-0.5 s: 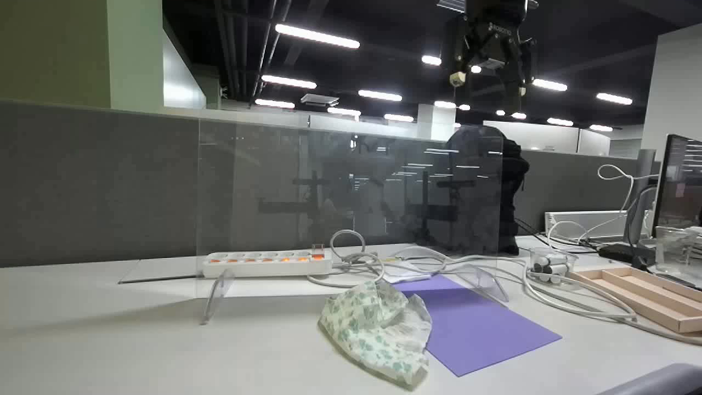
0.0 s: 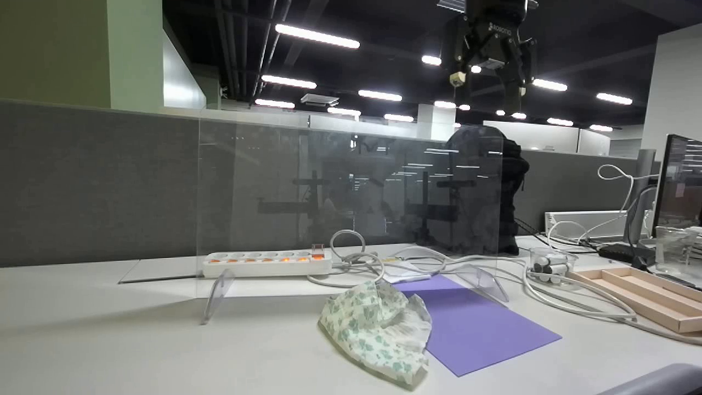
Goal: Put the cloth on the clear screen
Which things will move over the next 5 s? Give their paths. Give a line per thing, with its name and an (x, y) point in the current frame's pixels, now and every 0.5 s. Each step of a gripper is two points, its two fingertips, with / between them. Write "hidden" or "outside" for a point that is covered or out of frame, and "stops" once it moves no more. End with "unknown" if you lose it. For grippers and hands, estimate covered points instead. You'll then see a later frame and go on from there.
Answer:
green patterned cloth: (376, 331) (376, 331) (376, 331) (376, 331) (376, 331) (376, 331) (376, 331) (376, 331) (376, 331) (374, 307) (371, 279)
gripper: (508, 114)/(465, 106) (495, 118)/(450, 111) (444, 167)/(394, 165) (437, 201)/(387, 200) (433, 218)/(384, 218) (422, 246)/(377, 248) (410, 271)/(365, 276) (397, 286)/(352, 290) (381, 295)/(354, 297) (362, 294)/(359, 294) (351, 257)/(351, 257)

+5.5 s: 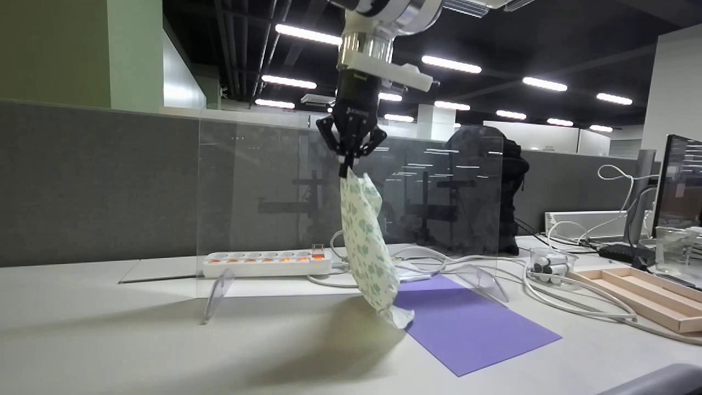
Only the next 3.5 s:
green patterned cloth: (369, 249) (344, 235) (320, 222) (299, 178) (293, 140) (298, 134) (306, 140) (313, 146)
gripper: (345, 178)/(344, 178) (345, 154)/(345, 154) (327, 143)/(327, 143) (305, 93)/(304, 93) (307, 55)/(307, 55) (329, 82)/(328, 82) (341, 113)/(340, 113) (348, 114)/(330, 109)

